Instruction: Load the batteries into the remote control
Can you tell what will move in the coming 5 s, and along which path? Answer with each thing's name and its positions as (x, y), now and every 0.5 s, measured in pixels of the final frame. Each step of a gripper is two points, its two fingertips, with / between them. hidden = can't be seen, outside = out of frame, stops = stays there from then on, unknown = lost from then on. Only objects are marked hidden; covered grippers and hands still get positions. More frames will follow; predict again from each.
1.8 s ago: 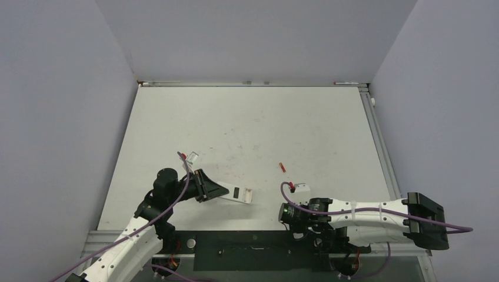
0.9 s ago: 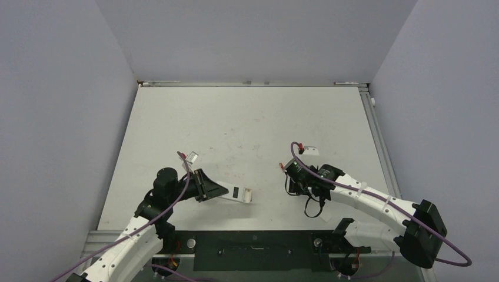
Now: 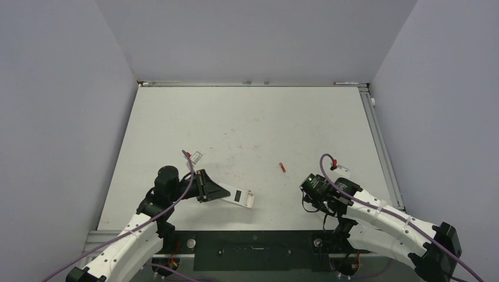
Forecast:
right gripper: (310, 202)/(315, 207) (312, 204)/(318, 210) (305, 198)/(312, 203) (298, 187)/(305, 194) (291, 187)/(299, 194) (286, 199)/(295, 204) (284, 204)/(292, 208) (285, 201)/(292, 207) (286, 190)/(295, 198) (291, 173)/(298, 181) (291, 167)/(294, 177)

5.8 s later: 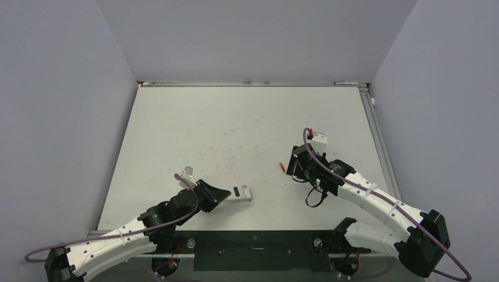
white remote control: (234, 194) (229, 193) (228, 197) (228, 199) (228, 199) (228, 199) (228, 199) (228, 199) (229, 200) (231, 202) (234, 207)
left gripper: (231, 192)/(229, 195) (227, 190)/(223, 195) (228, 194)/(218, 205) (227, 198)/(214, 211) (225, 192)/(215, 201) (224, 188)/(215, 193) (220, 191)/(215, 194) (220, 191)/(216, 194) (222, 191)/(218, 195) (227, 193)/(223, 196) (227, 201)/(225, 203)
right gripper: (290, 160)/(287, 174) (291, 166)/(288, 179) (289, 168)/(287, 182) (281, 171)/(281, 186) (266, 179)/(269, 194) (257, 185)/(261, 199) (247, 190)/(250, 202) (246, 193)/(248, 202) (248, 195)/(251, 201) (252, 197)/(255, 202) (257, 200)/(260, 204)

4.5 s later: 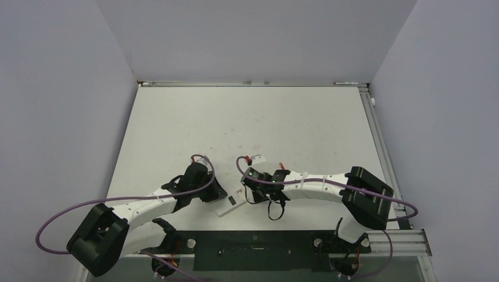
left gripper: (227, 193)/(224, 196) (227, 201)/(225, 204) (228, 208)/(226, 211) (233, 210)/(229, 213) (232, 204)/(220, 210) (236, 202)/(228, 208) (239, 202)/(235, 207) (241, 203)/(238, 208) (243, 205)/(241, 207) stops
right gripper: (253, 197)/(255, 202) (258, 200)/(260, 205) (260, 203)/(263, 207) (259, 203)/(261, 207) (257, 203)/(259, 206) (251, 203)/(252, 206) (247, 204)/(247, 207) (246, 204)/(246, 207) (246, 203)/(246, 209) (248, 203)/(248, 212) (250, 202)/(250, 212)

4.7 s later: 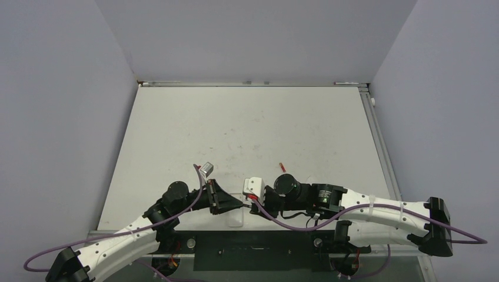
left gripper: (243, 204)/(242, 206) (243, 204)/(242, 206) (243, 204)/(242, 206) (243, 204)/(242, 206) (243, 204)/(242, 206) (242, 200)/(240, 207) (231, 193)/(227, 201) (224, 194)/(216, 200) (220, 194)/(213, 199) (223, 194)/(216, 198) (225, 194)/(219, 198)
right gripper: (250, 203)/(250, 213) (250, 202)/(250, 211) (250, 202)/(249, 210) (250, 203)/(249, 210) (248, 204)/(248, 209) (247, 203)/(248, 207) (243, 198)/(244, 202) (241, 194)/(242, 198) (238, 193)/(239, 197) stops

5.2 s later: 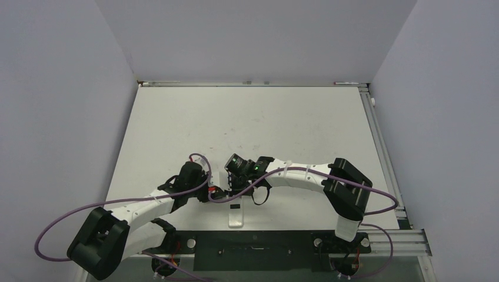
right gripper: (235, 193)/(236, 196) (235, 193)/(236, 196) (235, 193)/(236, 196) (235, 193)/(236, 196) (235, 193)/(236, 196) (235, 193)/(236, 196) (235, 191)/(237, 195) (240, 187)/(243, 191) (249, 184)/(252, 188) (243, 181)/(247, 185) (240, 183)/(244, 187)

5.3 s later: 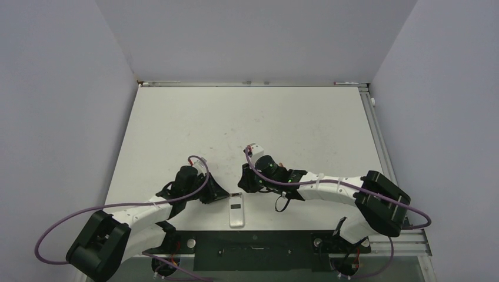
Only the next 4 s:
right gripper: (238, 185)/(242, 189) (240, 190)/(243, 193) (240, 191)/(243, 194) (239, 192)/(242, 195) (238, 192)/(241, 195) (236, 192)/(239, 195) (236, 193)/(239, 195) (235, 194)/(238, 196) (234, 196)/(236, 198)

